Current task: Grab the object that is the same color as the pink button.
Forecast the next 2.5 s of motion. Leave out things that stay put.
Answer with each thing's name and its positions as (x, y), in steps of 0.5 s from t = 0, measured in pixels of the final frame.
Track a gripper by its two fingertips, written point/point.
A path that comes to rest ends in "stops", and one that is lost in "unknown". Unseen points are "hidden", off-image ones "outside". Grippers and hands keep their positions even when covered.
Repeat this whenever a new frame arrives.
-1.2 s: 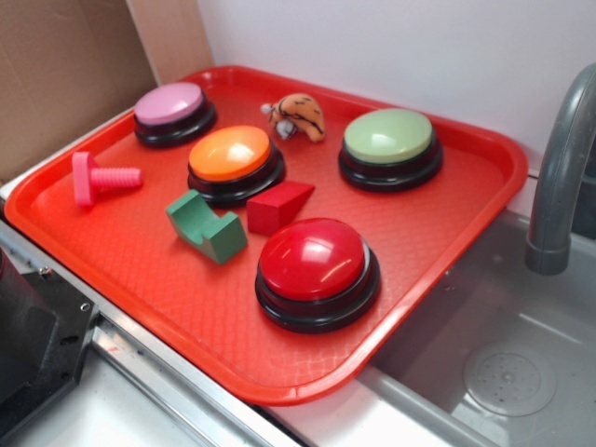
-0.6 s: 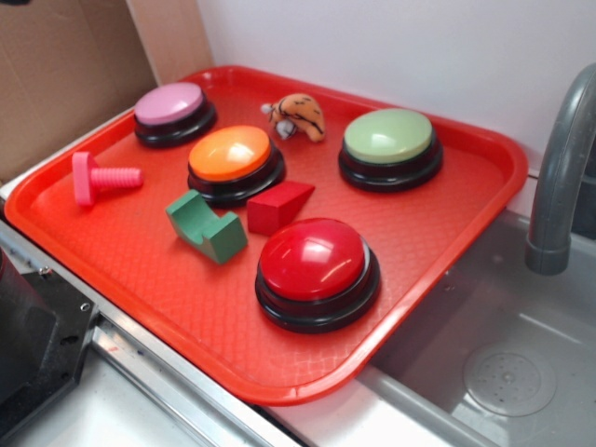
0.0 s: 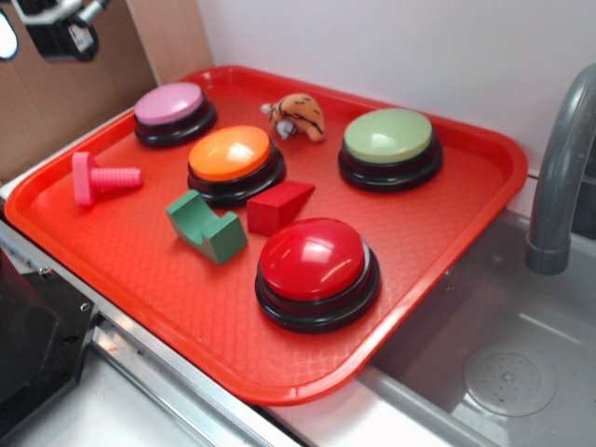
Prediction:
pink toy bolt: (102, 178) (102, 178) (102, 178) (102, 178) (105, 175) (97, 157)
black robot gripper: (2, 60)/(70, 60) (22, 107)/(92, 101) (42, 142)/(112, 133) (52, 172)/(120, 165) (68, 188)/(113, 185) (64, 176)/(98, 176)

